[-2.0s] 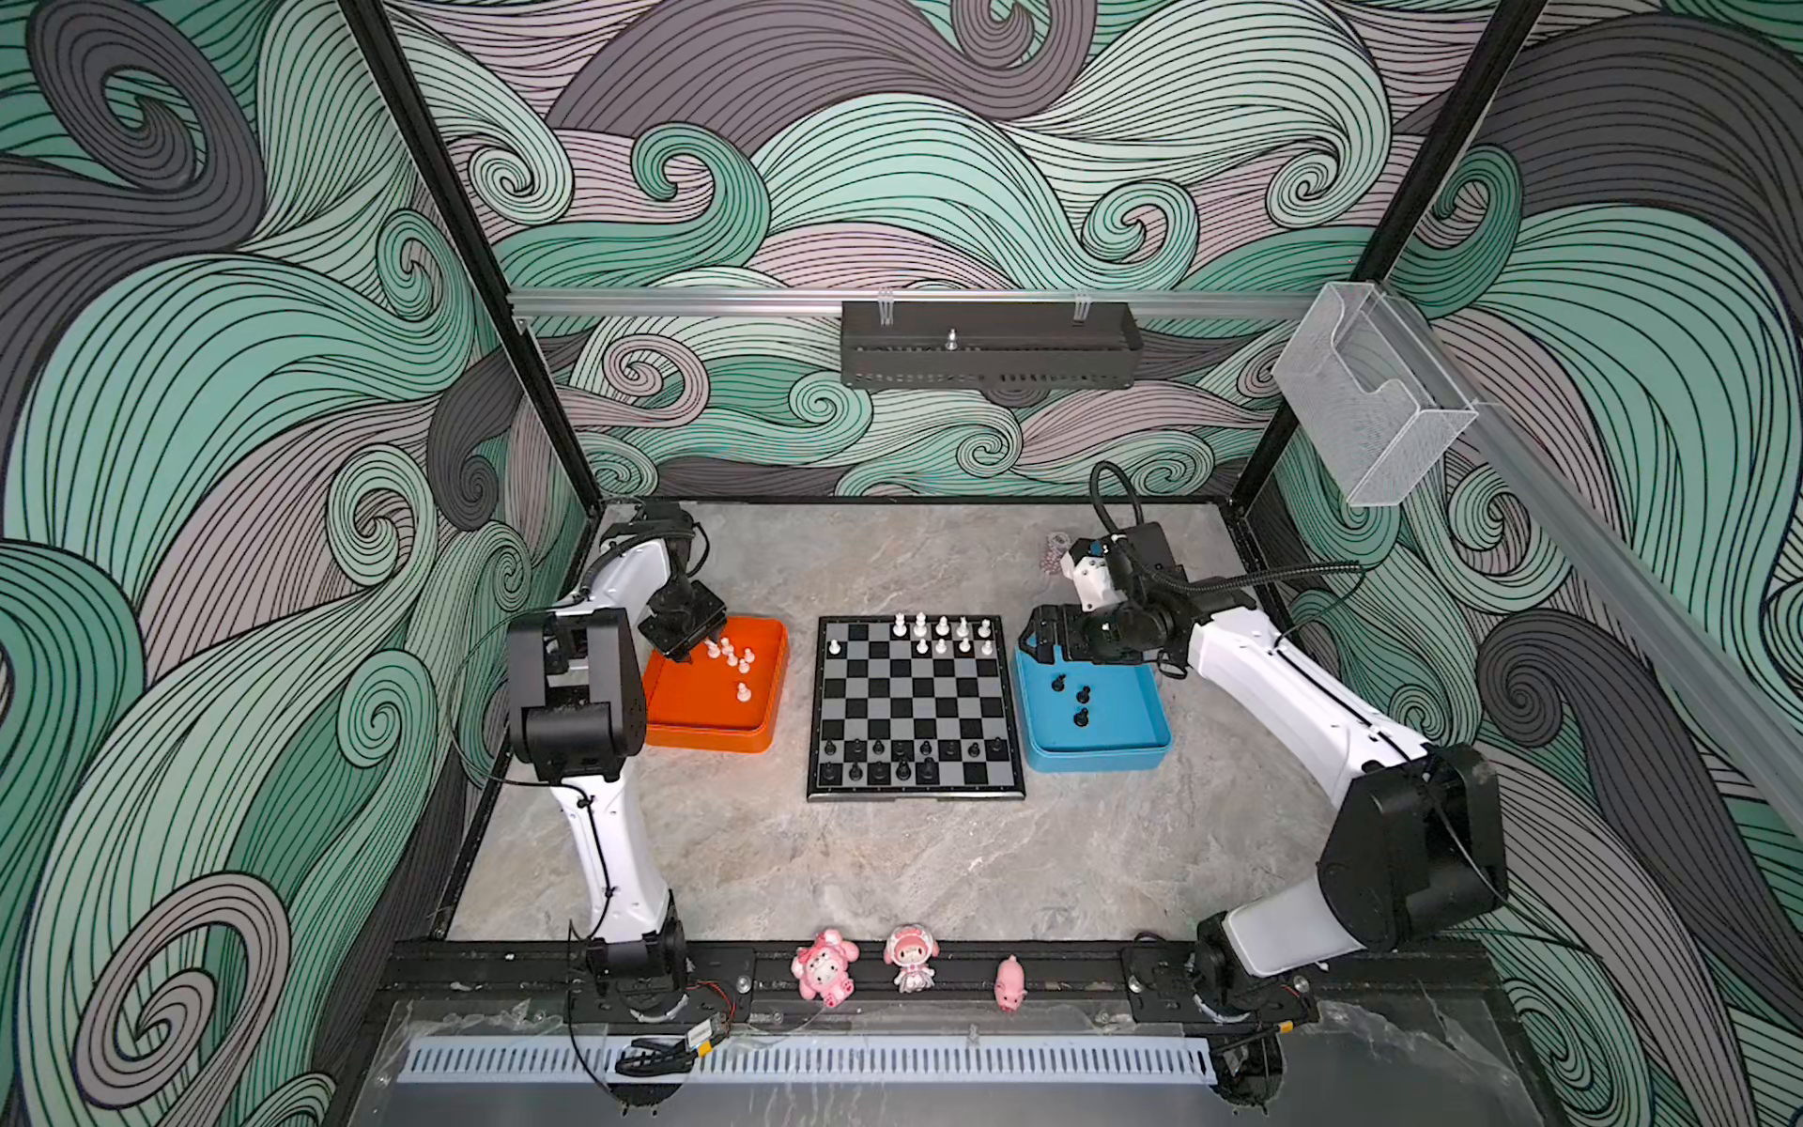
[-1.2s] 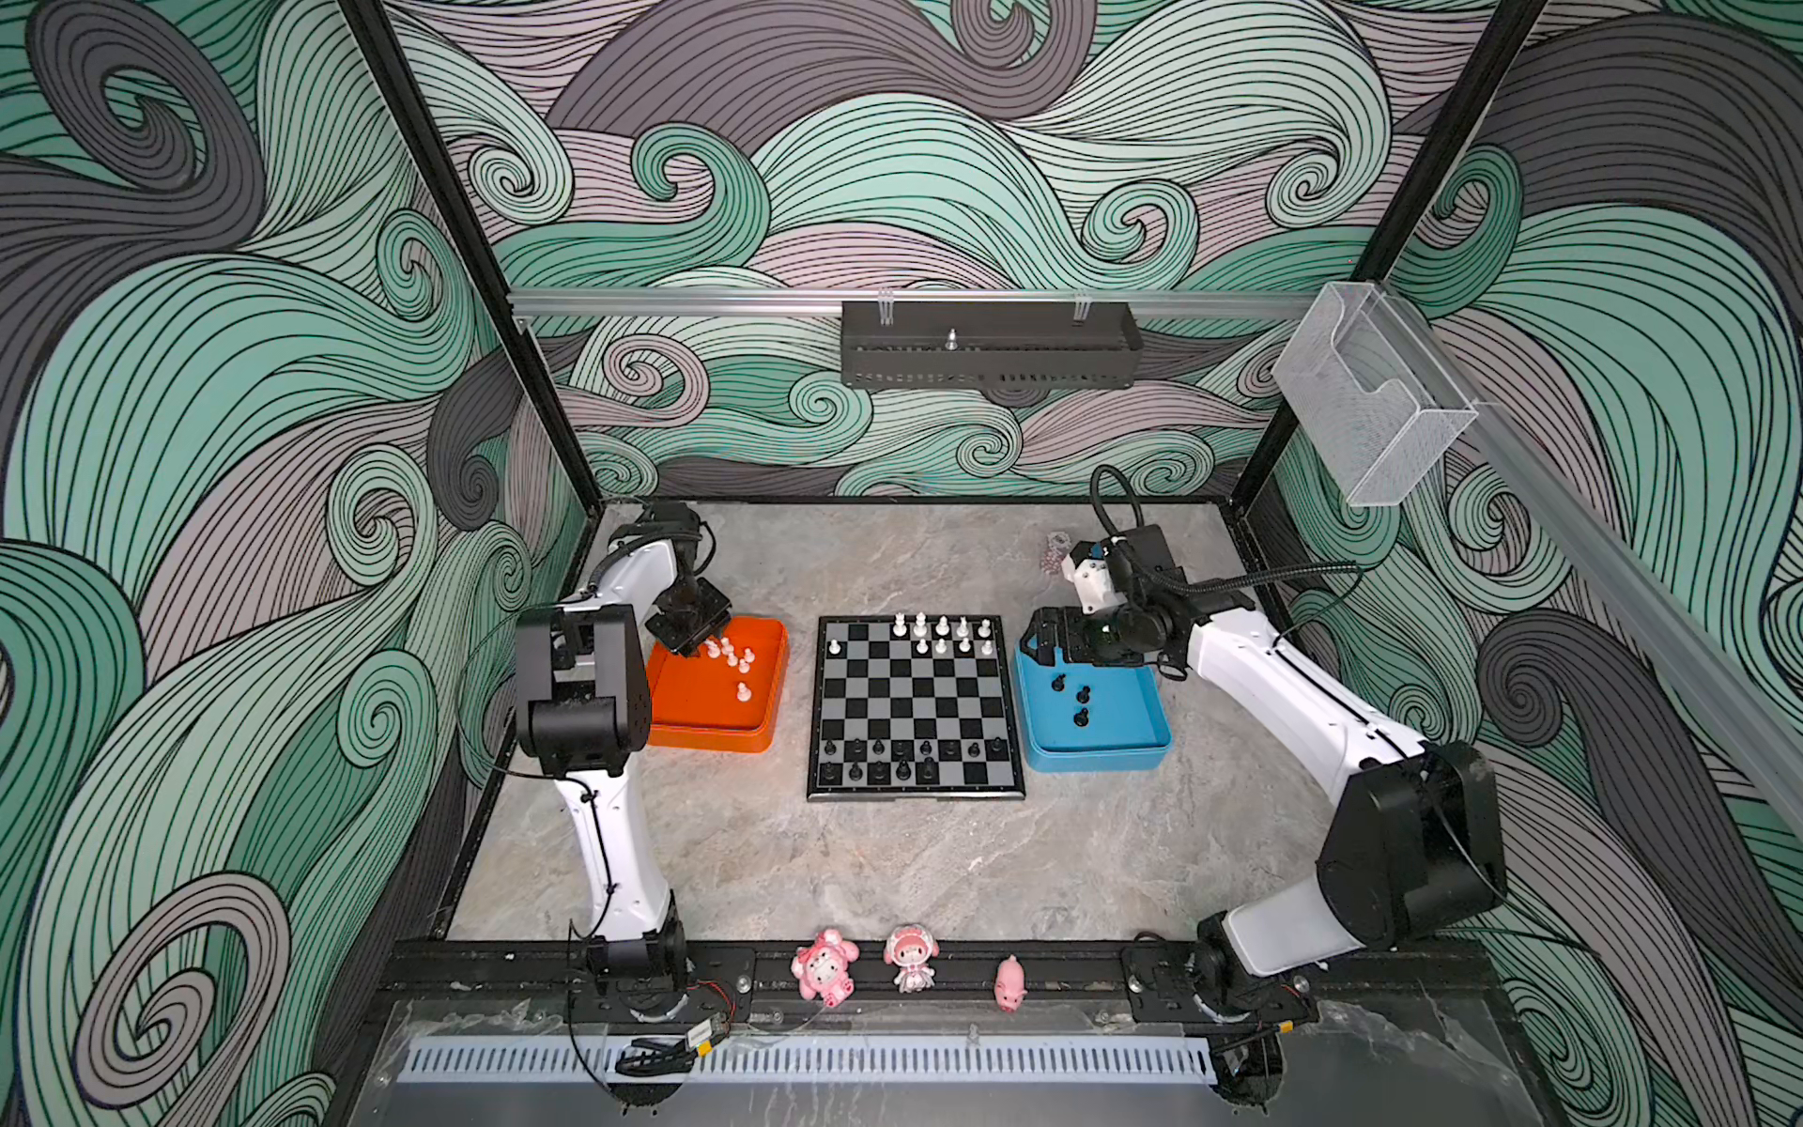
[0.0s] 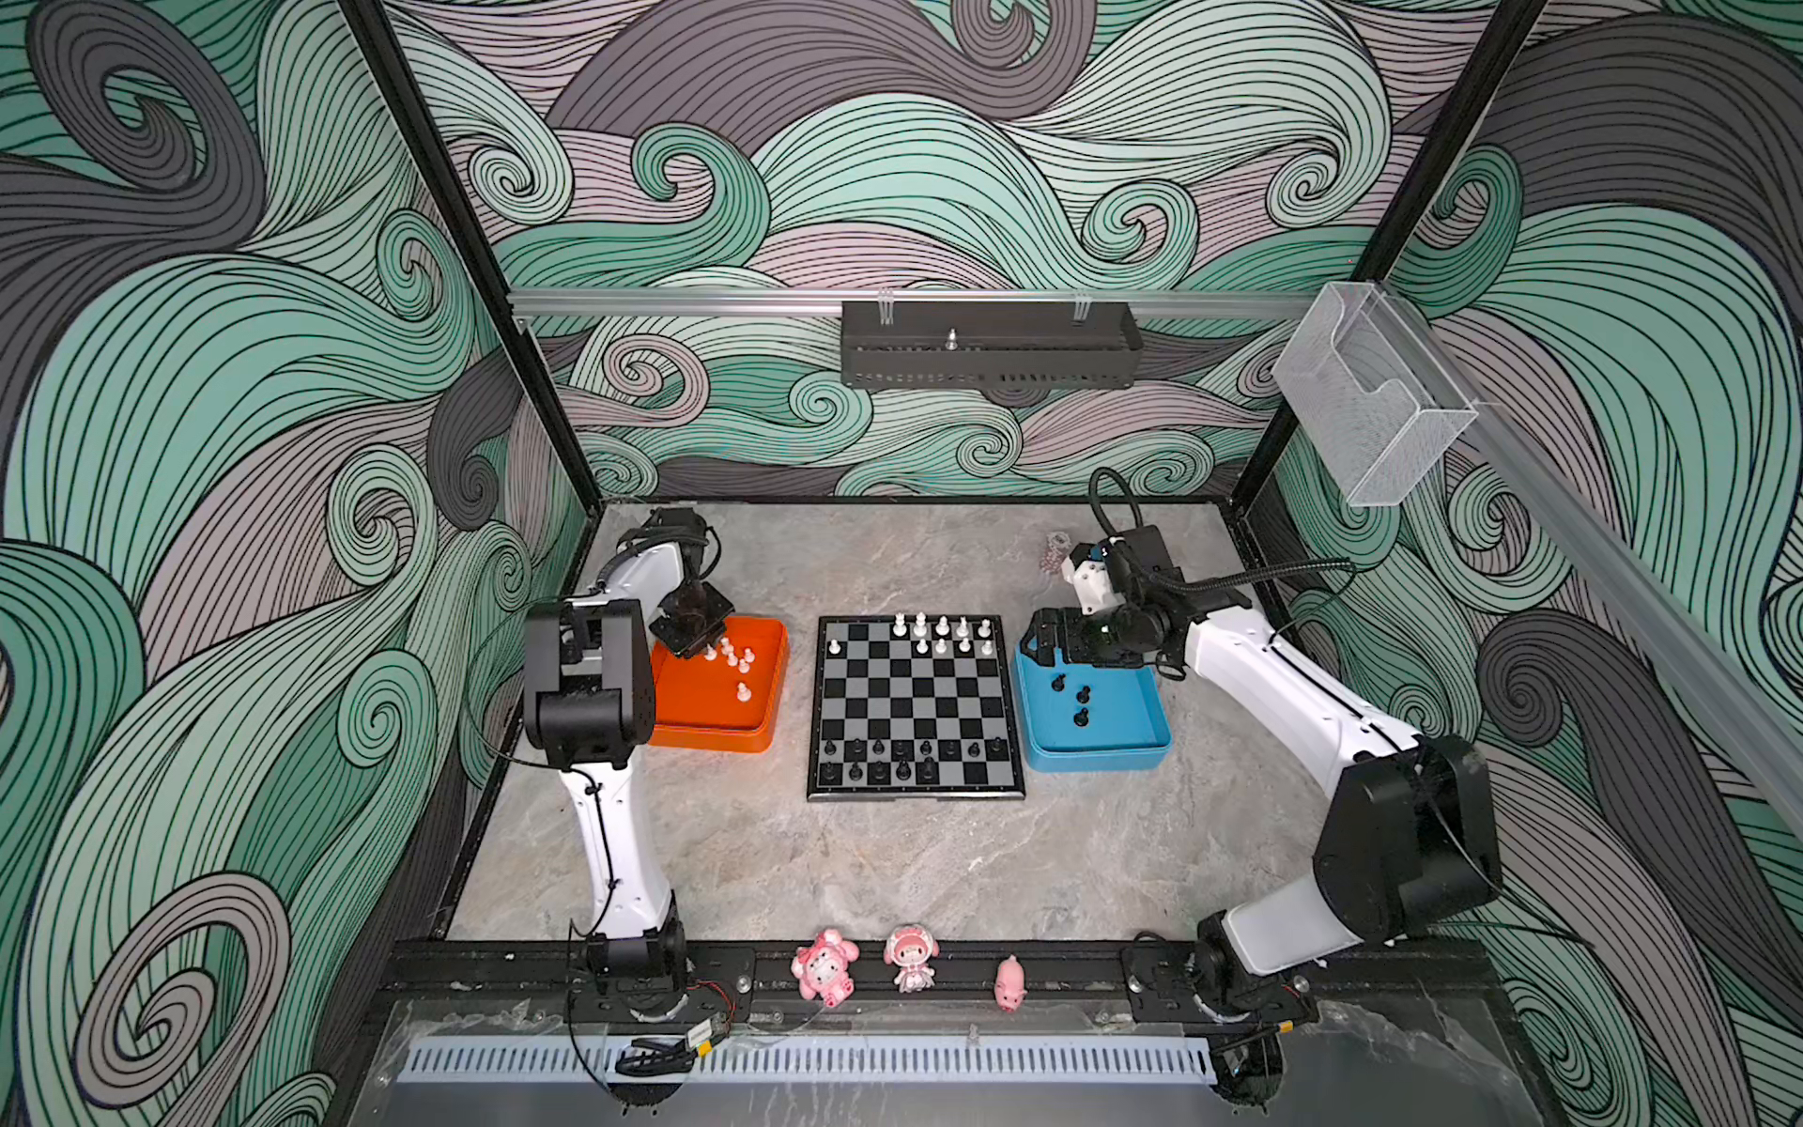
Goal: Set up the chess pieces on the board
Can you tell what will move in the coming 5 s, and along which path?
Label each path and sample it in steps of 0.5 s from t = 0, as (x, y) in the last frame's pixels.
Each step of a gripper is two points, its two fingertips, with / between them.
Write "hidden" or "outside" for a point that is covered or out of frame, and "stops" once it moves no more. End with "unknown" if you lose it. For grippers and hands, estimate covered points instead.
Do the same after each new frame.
white chess piece: (713, 651) (713, 651) (713, 637) (800, 589) (845, 609) (854, 620) stops
robot's left gripper: (706, 652)/(712, 647) (709, 652)/(711, 649) (709, 633)/(712, 632) (797, 583)/(800, 583) (843, 605)/(846, 605) (853, 616)/(856, 616) (857, 621)/(860, 621) (857, 626)/(860, 626) (857, 625)/(860, 625) (851, 625)/(865, 625) (845, 613)/(875, 613)

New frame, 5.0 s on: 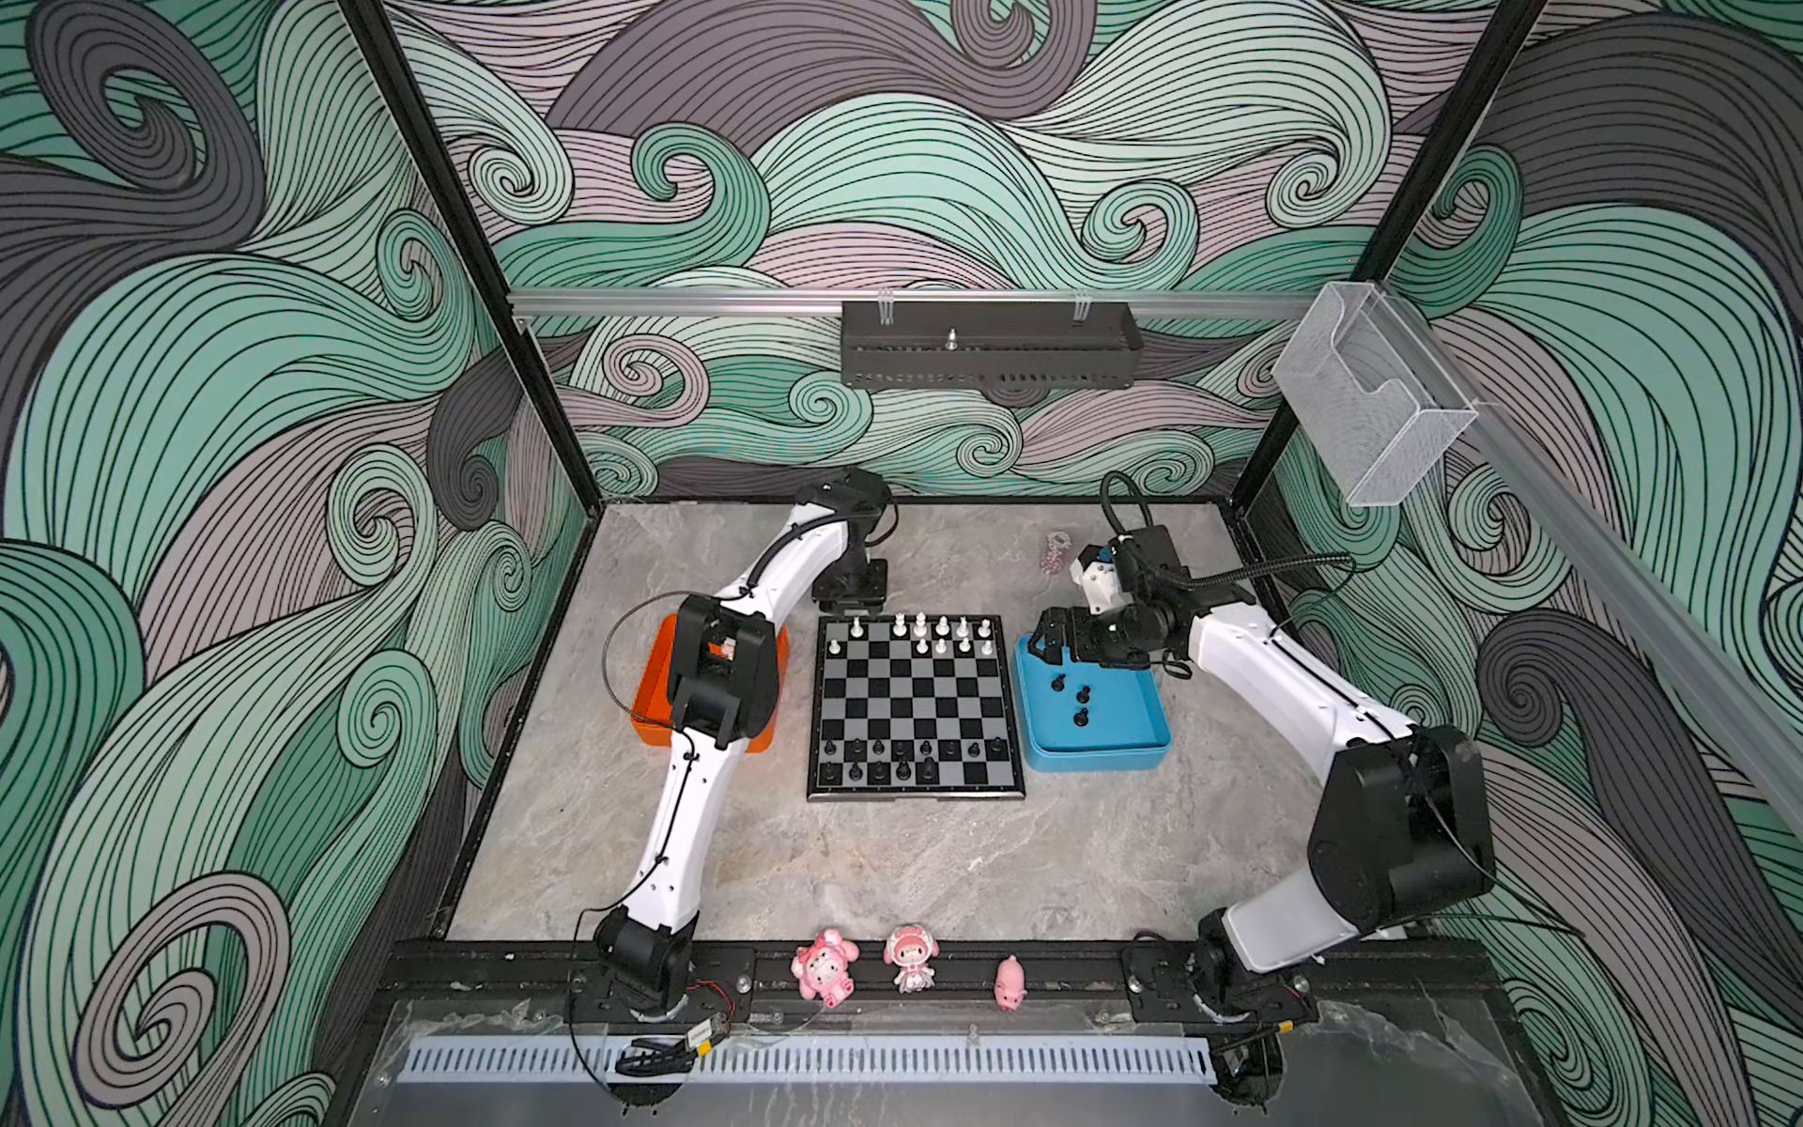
robot's left gripper: (845, 613)/(875, 613) (780, 560)/(849, 560) (666, 636)/(733, 627) (685, 624)/(727, 619) (699, 631)/(731, 629) (706, 641)/(737, 638) (712, 644)/(735, 642) (719, 641)/(731, 640) (722, 641)/(730, 640) (717, 635)/(726, 634) (714, 626)/(723, 625)
robot's right gripper: (1031, 647)/(1091, 652) (1030, 655)/(1091, 658) (1004, 660)/(1064, 655) stops

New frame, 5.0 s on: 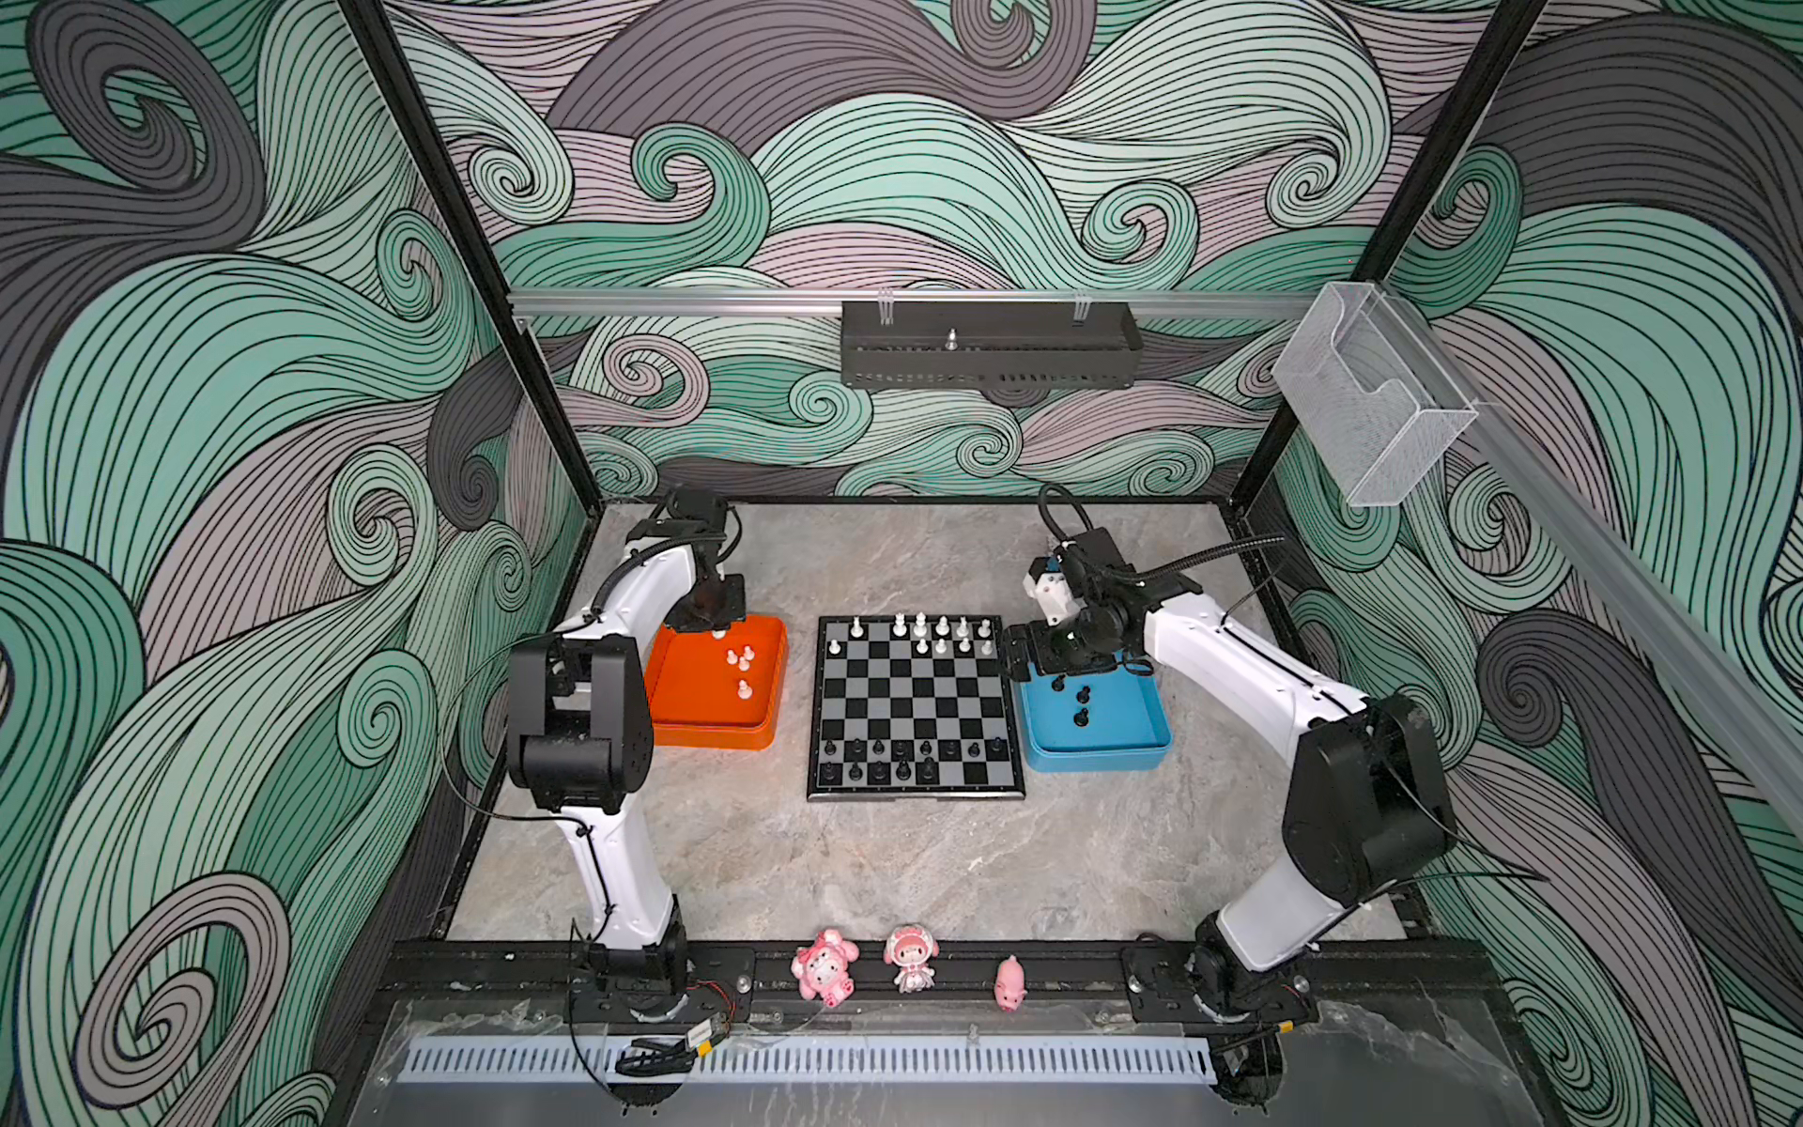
white chess piece: (718, 631) (780, 603) (825, 617) stops
robot's left gripper: (714, 626)/(723, 625) (778, 594)/(787, 595) (824, 609)/(833, 610) (830, 619)/(838, 620) (832, 620)/(841, 621) (832, 620)/(842, 621) (831, 621)/(843, 623) (827, 620)/(847, 623) (812, 584)/(839, 589) (747, 579)/(791, 581) (662, 618)/(731, 601)
robot's right gripper: (999, 668)/(1059, 662) (1002, 664)/(1062, 658) (1010, 666)/(1070, 662) (1013, 666)/(1072, 663) (1015, 665)/(1074, 663) (1016, 664)/(1075, 662) (1016, 664)/(1075, 662) (1016, 664)/(1075, 662) (1017, 663)/(1076, 662) (995, 657)/(1056, 650) (959, 666)/(1019, 651)

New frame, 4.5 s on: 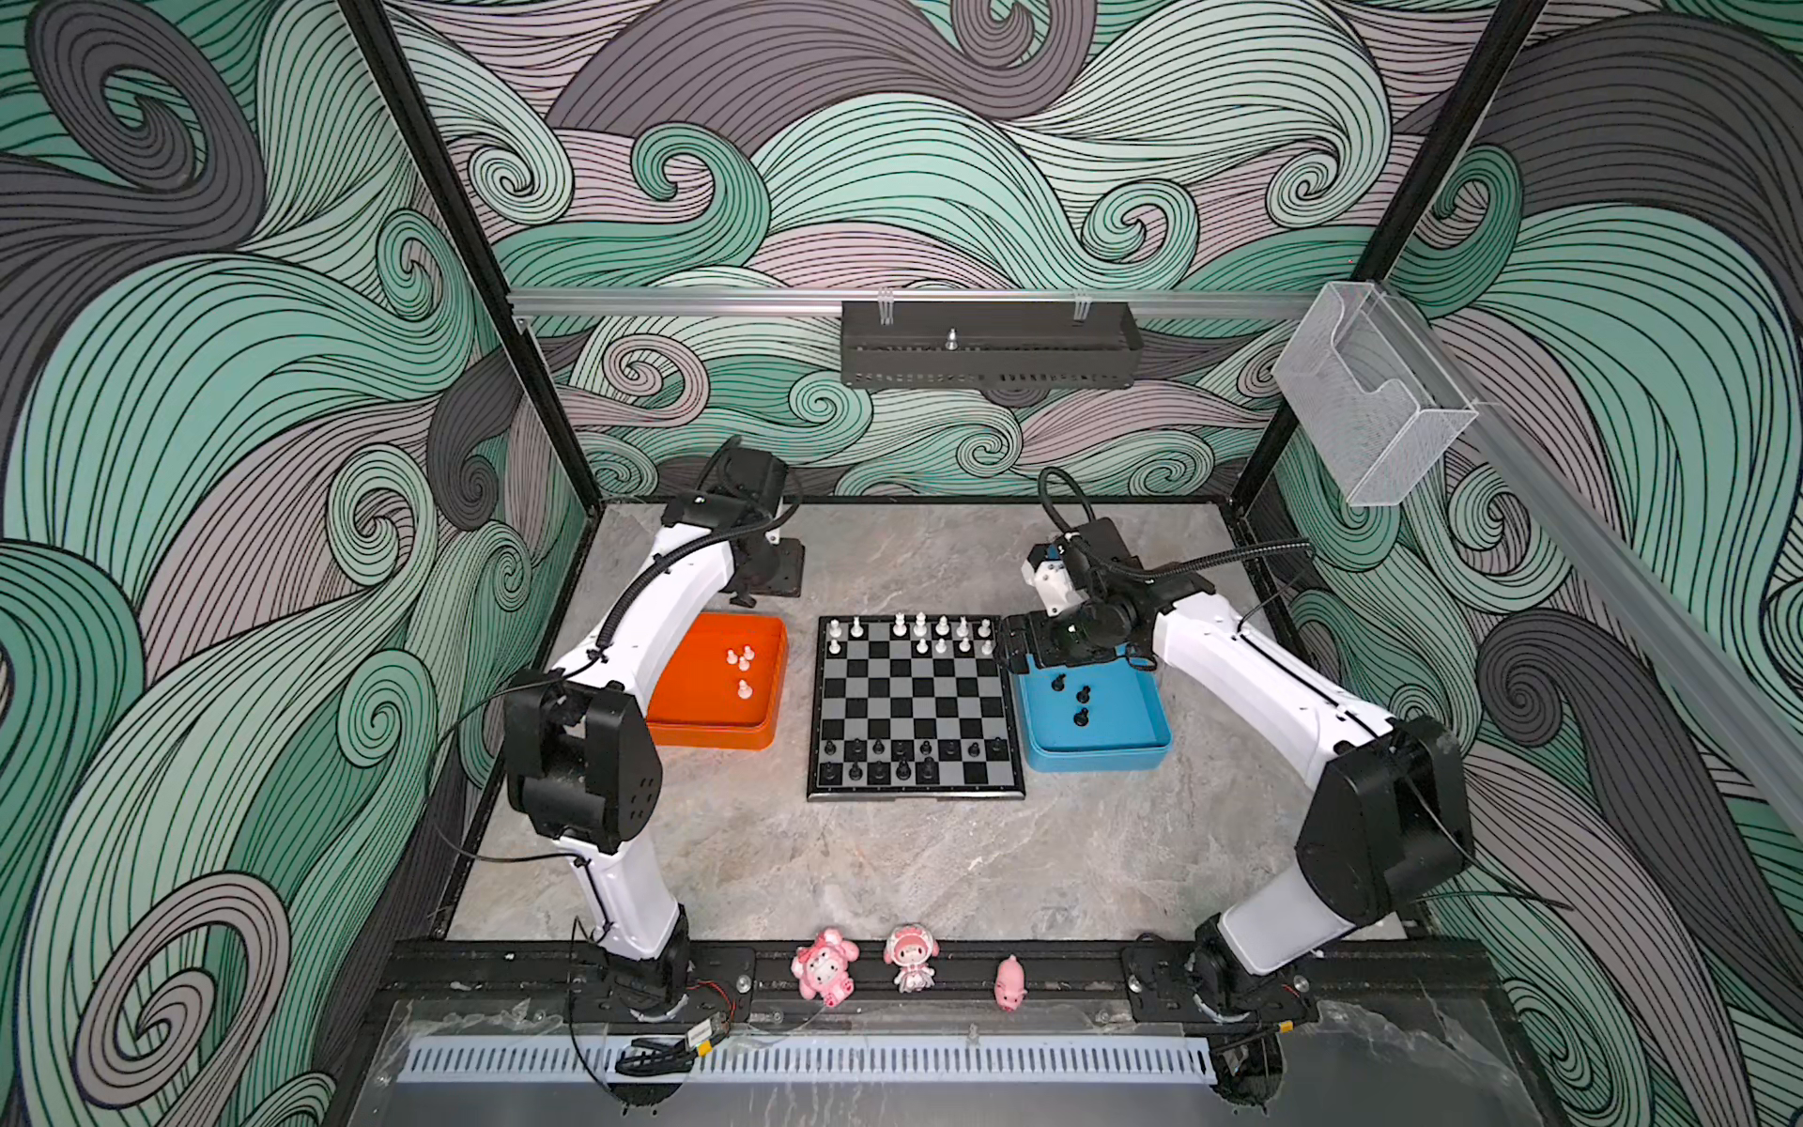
robot's left gripper: (747, 579)/(791, 581) (662, 618)/(731, 601) (658, 645)/(723, 620) (683, 658)/(723, 641) (694, 661)/(728, 645) (708, 655)/(737, 642) (719, 655)/(738, 646) stops
robot's right gripper: (995, 657)/(1056, 650) (959, 666)/(1019, 651) (966, 663)/(1026, 648) (982, 667)/(1042, 654) stops

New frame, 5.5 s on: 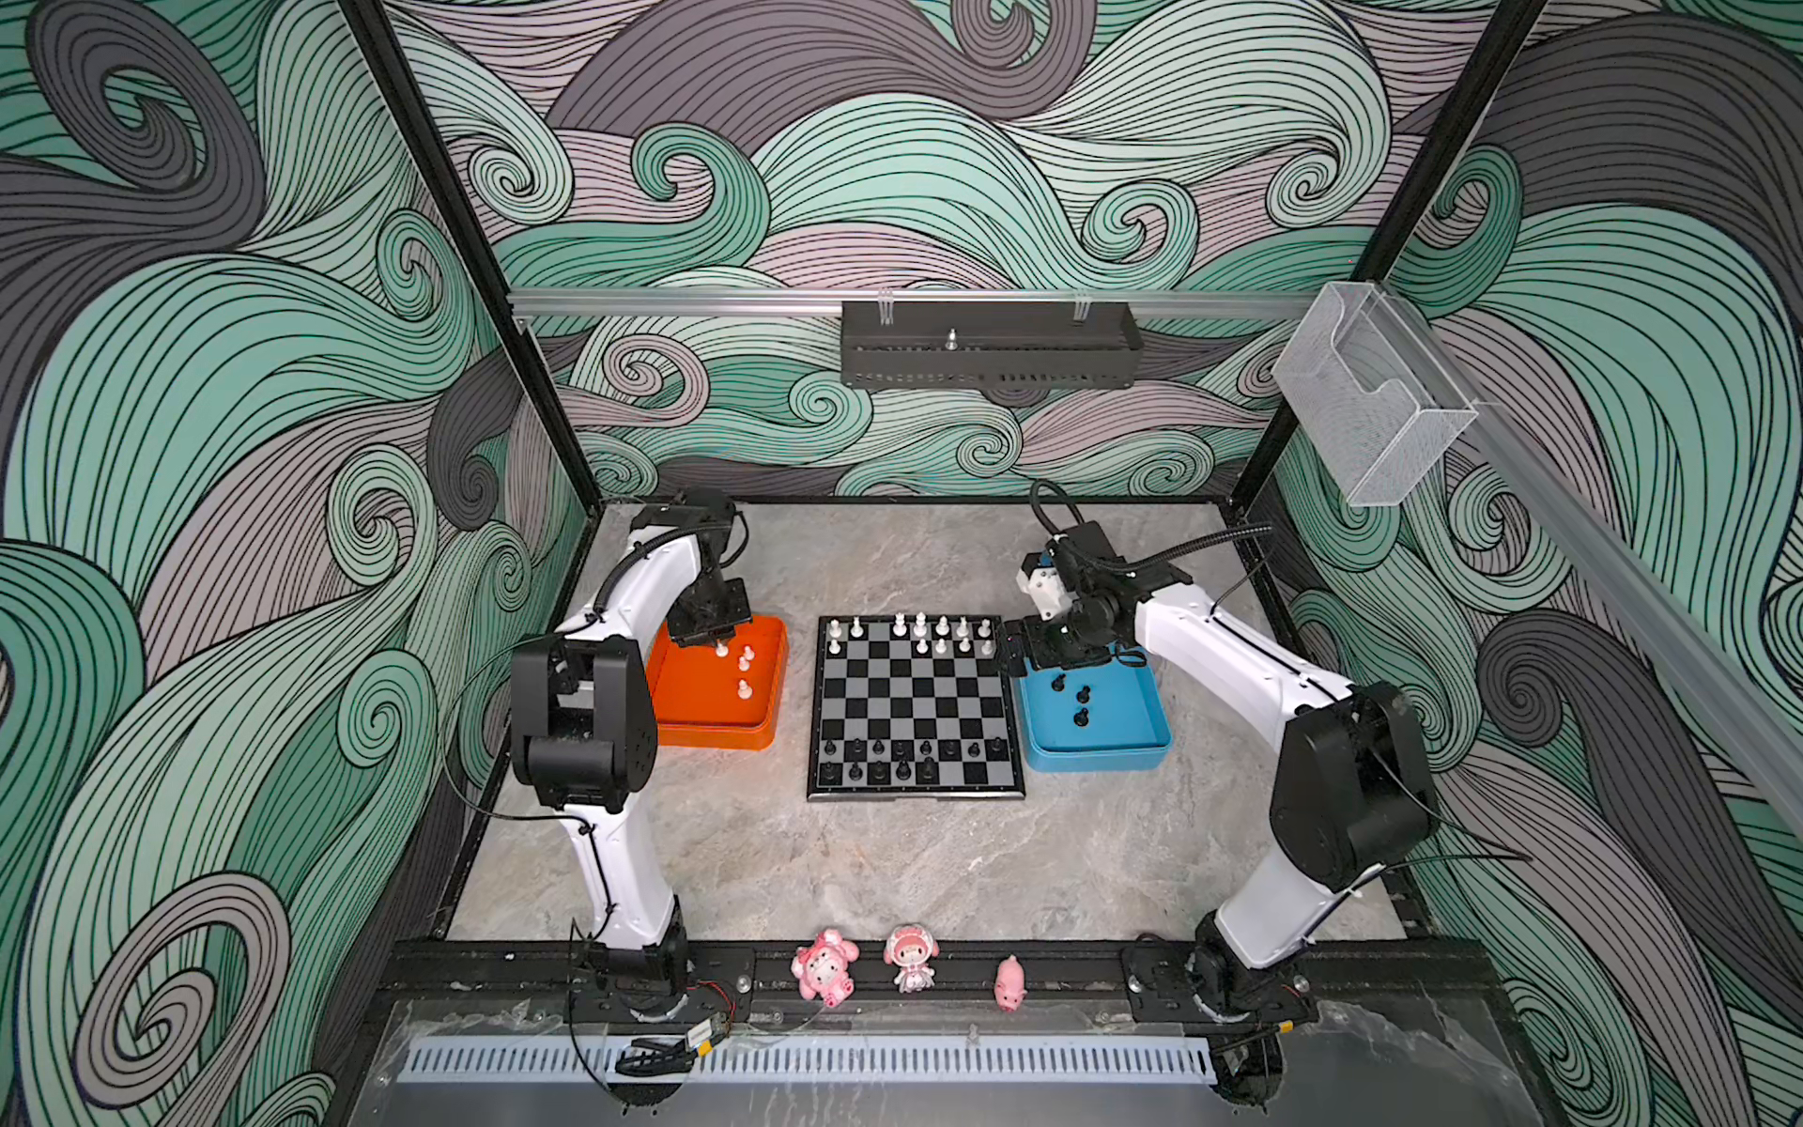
white pawn: (721, 648) (811, 611) (851, 631) (853, 636) stops
robot's left gripper: (719, 645)/(724, 643) (808, 605)/(813, 604) (847, 625)/(852, 625) (854, 634)/(859, 634) stops

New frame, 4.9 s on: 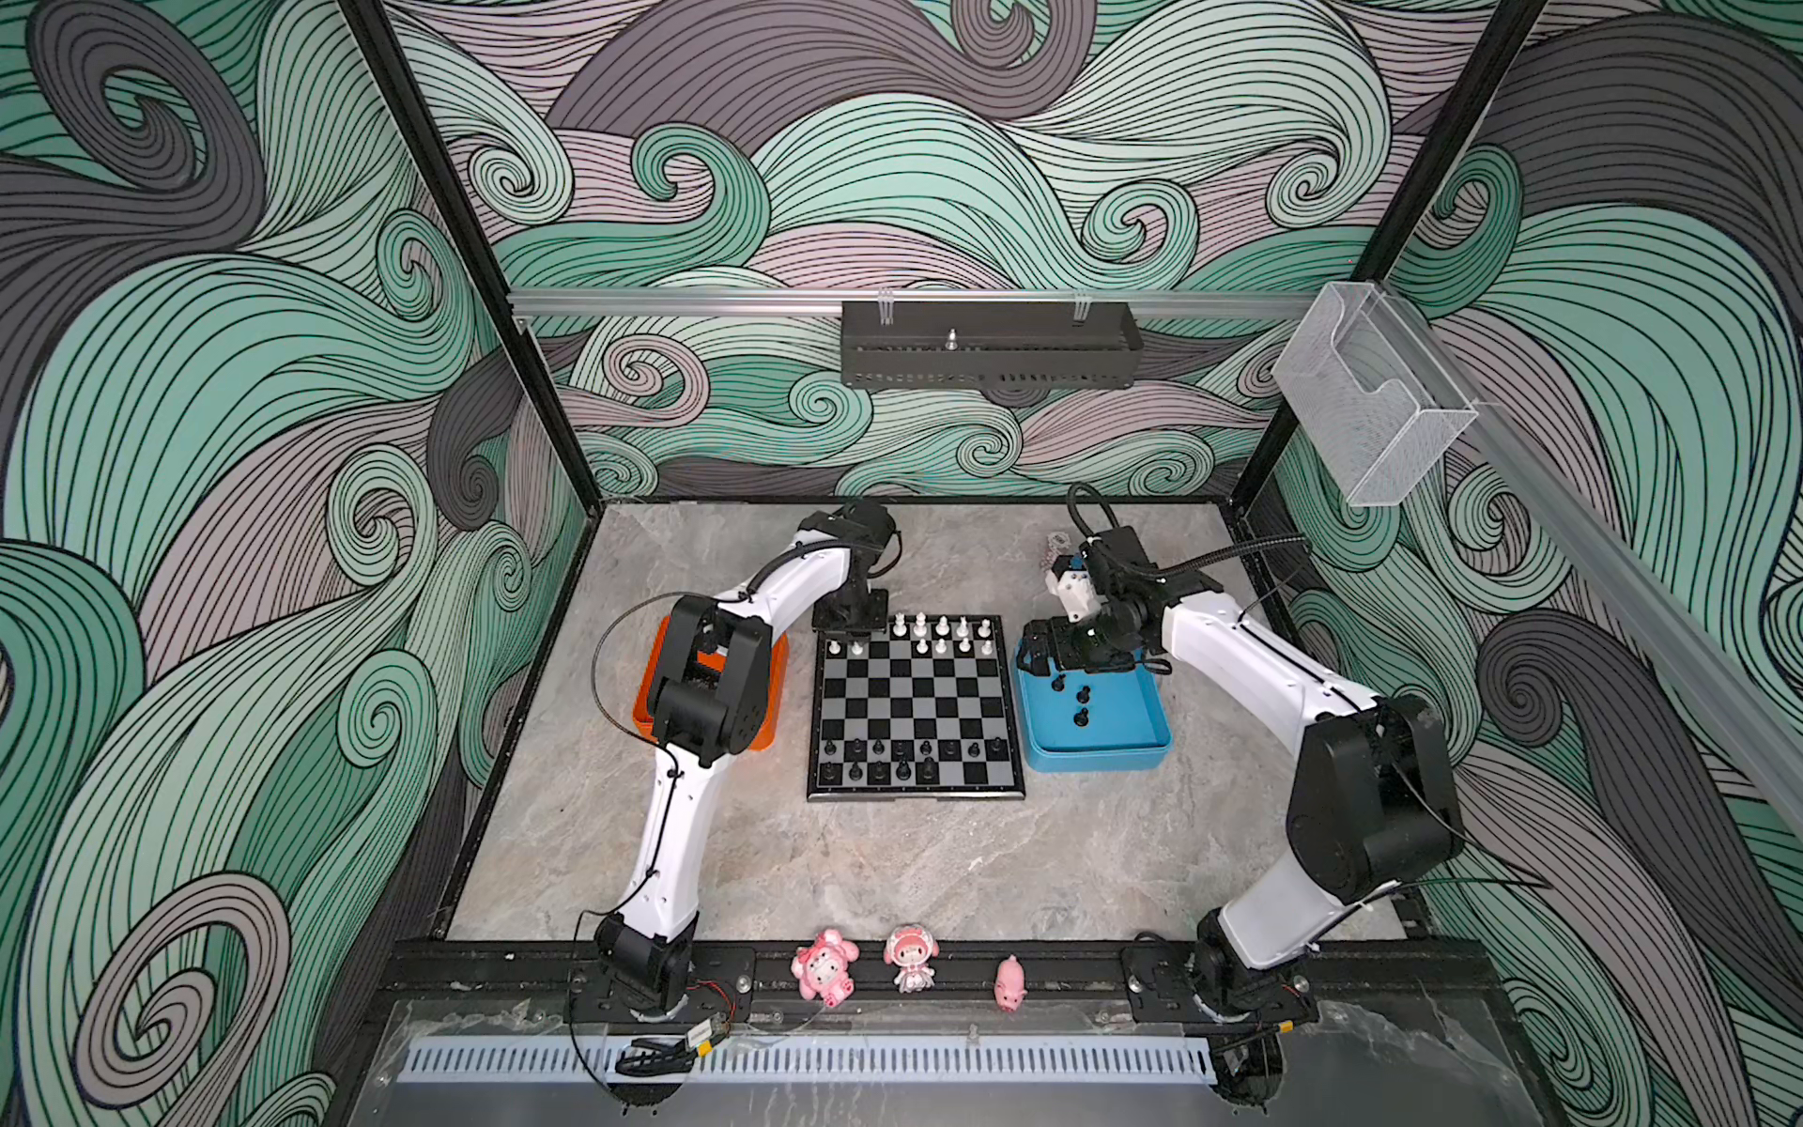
black chess piece: (1085, 693) (1085, 693) (1085, 693) (1085, 693) (1085, 693) (1085, 693) (1085, 693) (1085, 693) (1073, 675) (1039, 709) (1023, 755)
robot's left gripper: (854, 642)/(862, 643) (849, 642)/(869, 642) (844, 612)/(872, 611) (764, 598)/(822, 595) (691, 623)/(749, 610) (691, 626)/(747, 613) stops
robot's right gripper: (1019, 663)/(1077, 660) (1019, 663)/(1077, 660) (1029, 655)/(1090, 654) (1063, 659)/(1128, 665) (1078, 687)/(1111, 691) (1078, 691)/(1102, 693) (1079, 689)/(1095, 691) (1081, 690)/(1091, 691) (1072, 669)/(1081, 669) (1032, 687)/(1041, 686) (1012, 752)/(1021, 750)

